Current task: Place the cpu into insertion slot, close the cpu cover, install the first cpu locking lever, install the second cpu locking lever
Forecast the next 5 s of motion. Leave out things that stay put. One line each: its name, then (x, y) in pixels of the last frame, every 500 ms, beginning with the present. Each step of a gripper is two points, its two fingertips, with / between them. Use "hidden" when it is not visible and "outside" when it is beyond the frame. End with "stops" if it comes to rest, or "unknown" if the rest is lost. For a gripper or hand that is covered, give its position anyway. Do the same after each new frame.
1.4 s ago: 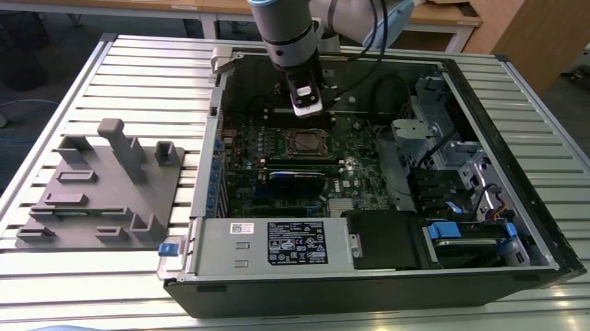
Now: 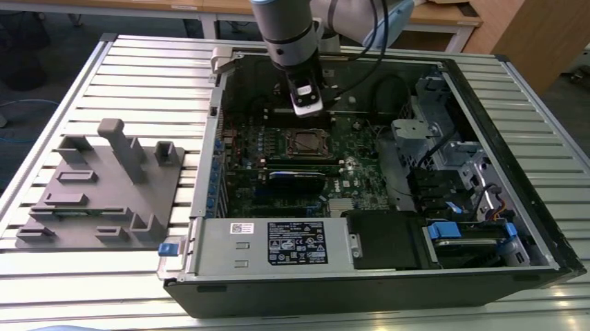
metal CPU locking lever: (315, 124) (313, 125) (311, 126) (309, 127) (307, 129) stops
gripper: (314, 122)/(314, 122) (313, 125)/(312, 125) (310, 129)/(310, 129) (308, 133)/(308, 133) (306, 136)/(306, 136) stops

